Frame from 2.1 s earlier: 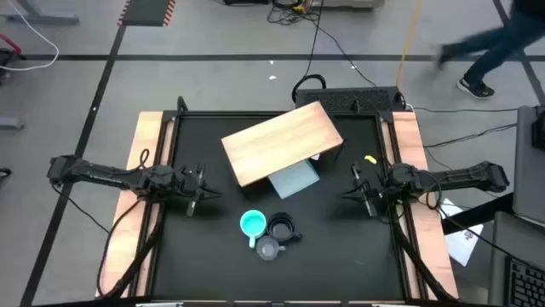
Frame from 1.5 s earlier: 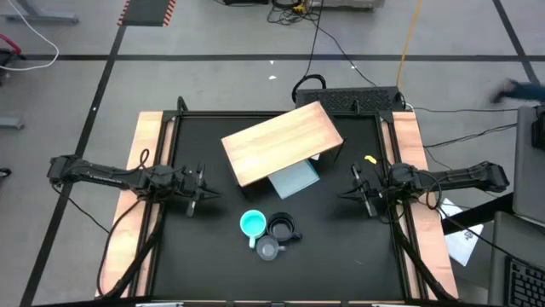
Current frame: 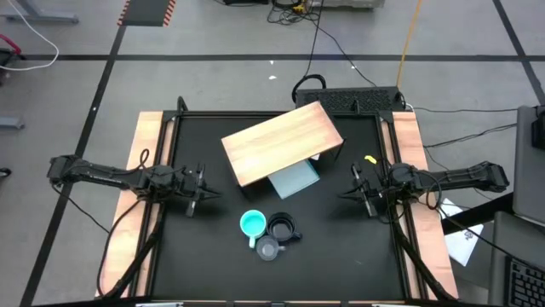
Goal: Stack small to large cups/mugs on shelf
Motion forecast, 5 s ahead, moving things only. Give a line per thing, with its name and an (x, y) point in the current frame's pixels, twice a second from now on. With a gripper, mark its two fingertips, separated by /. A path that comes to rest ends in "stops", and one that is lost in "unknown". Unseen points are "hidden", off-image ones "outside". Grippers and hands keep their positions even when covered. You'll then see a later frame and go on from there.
left gripper: (221, 194)/(221, 195) (221, 194)/(221, 195) (221, 194)/(221, 195) (221, 194)/(221, 195) (221, 194)/(221, 195) (221, 193)/(221, 195) (221, 192)/(221, 194) (218, 191)/(218, 193) (225, 200)/(224, 203) (232, 213)/(232, 215) (240, 224)/(239, 227)

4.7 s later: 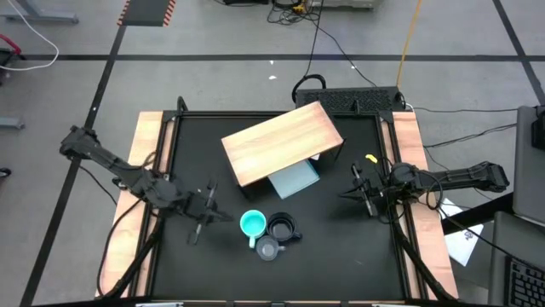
left gripper: (234, 218)/(233, 220) (243, 227)/(242, 230) (253, 237)/(251, 240) (263, 239)/(260, 246) (266, 239)/(262, 250) stops

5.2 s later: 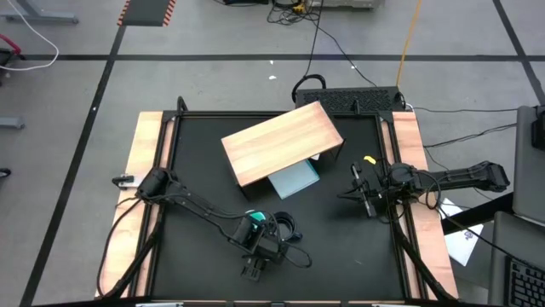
clear plastic cup: hidden hidden hidden (272, 246) (270, 242) (260, 223) (252, 207) (244, 196) (235, 189) (235, 159) (226, 113)
left gripper: (265, 241)/(261, 250) (264, 243)/(262, 247) (263, 245)/(262, 247) (265, 244)/(263, 247) (263, 241)/(262, 244) (252, 225)/(251, 227) (244, 211)/(243, 213) (236, 201)/(235, 203) (227, 195)/(226, 198) (230, 170)/(230, 172) (221, 124)/(221, 126)

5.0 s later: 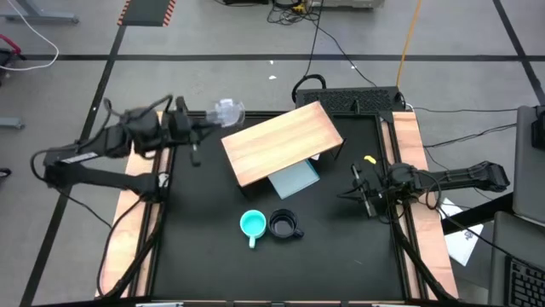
clear plastic cup: (226, 113) (249, 121) (248, 136) (249, 148) (245, 152) stops
left gripper: (221, 124)/(221, 126) (241, 125)/(241, 128) (241, 139)/(240, 142) (242, 149)/(241, 152) (238, 153)/(238, 156) (239, 154)/(238, 157) (239, 155)/(238, 159) (242, 152)/(235, 159) (243, 150)/(235, 160) (242, 145)/(234, 160) (229, 152)/(224, 169)

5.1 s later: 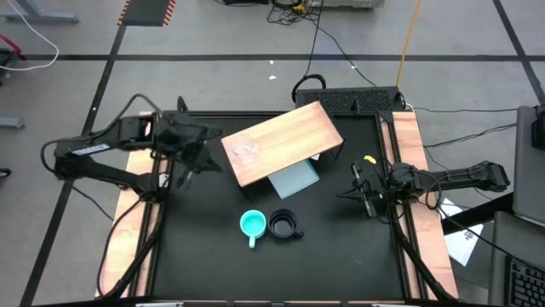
left gripper: (227, 153)/(222, 171) (230, 190)/(227, 201) (232, 216)/(231, 219) (232, 214)/(231, 217) (231, 215)/(230, 217) (234, 214)/(233, 217) (239, 215)/(238, 218) (251, 219)/(248, 225) (257, 213)/(252, 220) (256, 214)/(250, 224) (254, 217)/(248, 227)

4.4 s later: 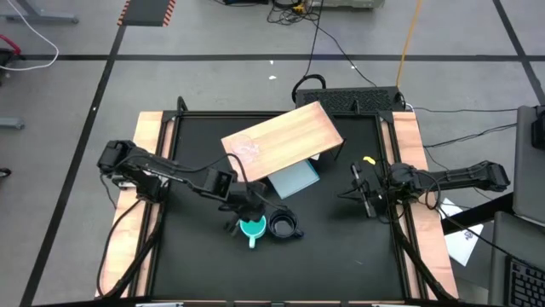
turquoise mug: (253, 225) (253, 225) (253, 225) (253, 225) (253, 225) (253, 225) (253, 224) (251, 220) (243, 212) (250, 197) (263, 169)
left gripper: (256, 214)/(250, 223) (254, 216)/(248, 226) (253, 218)/(246, 229) (251, 220)/(244, 231) (249, 223)/(244, 231) (248, 225)/(245, 230) (247, 225)/(245, 229) (244, 222)/(242, 225) (236, 216)/(235, 220) (243, 205)/(242, 208) (256, 180)/(255, 184)

